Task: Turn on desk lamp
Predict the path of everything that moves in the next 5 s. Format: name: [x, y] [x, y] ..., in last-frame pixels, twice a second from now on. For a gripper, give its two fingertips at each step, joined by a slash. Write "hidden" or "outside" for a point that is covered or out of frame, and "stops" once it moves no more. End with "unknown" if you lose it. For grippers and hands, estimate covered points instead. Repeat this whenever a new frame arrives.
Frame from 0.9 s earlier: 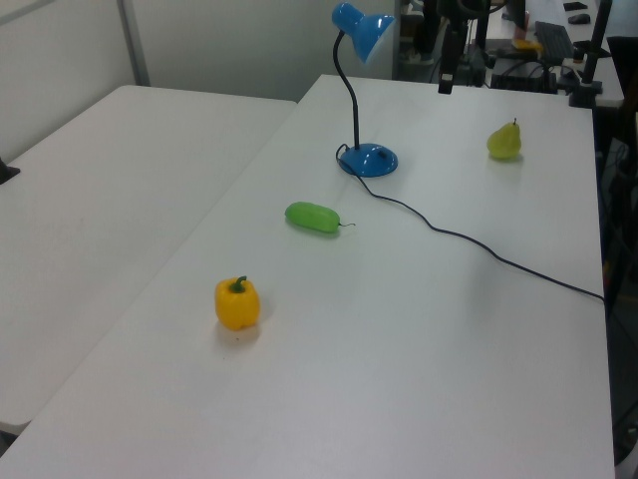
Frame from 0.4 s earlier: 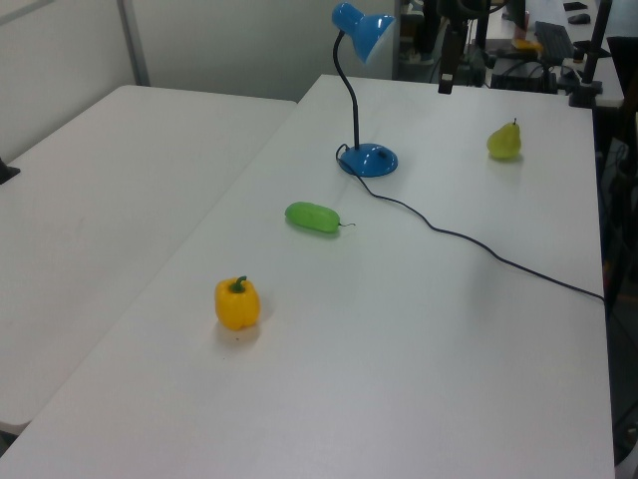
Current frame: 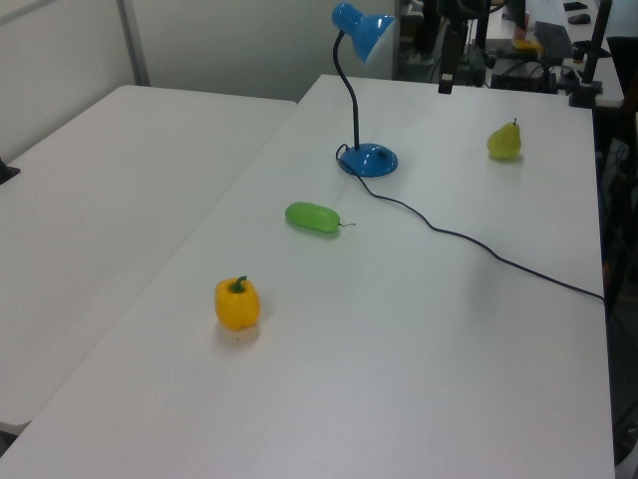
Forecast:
gripper: [450, 74]/[444, 92] [449, 75]/[444, 93] [446, 89]/[445, 92] [446, 90]/[446, 91] [447, 92]/[447, 92] [440, 101]/[440, 101] [420, 126]/[420, 126] [402, 134]/[401, 135] [391, 132]/[391, 133] [384, 141]/[384, 141] [384, 146]/[384, 147]

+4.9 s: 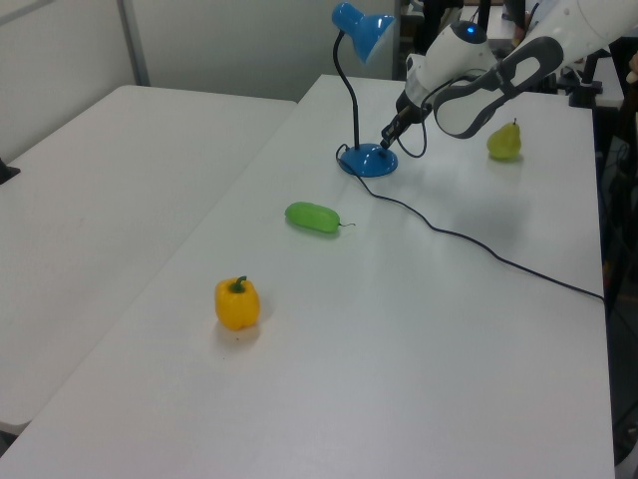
gripper: [384, 146]/[384, 146] [381, 149]/[380, 149] [379, 149]/[379, 149] [379, 149]/[379, 149] [379, 150]/[379, 150] [380, 149]/[379, 149] [390, 142]/[389, 142] [425, 144]/[421, 147] [474, 103]/[455, 119] [481, 72]/[459, 86] [461, 76]/[443, 92]

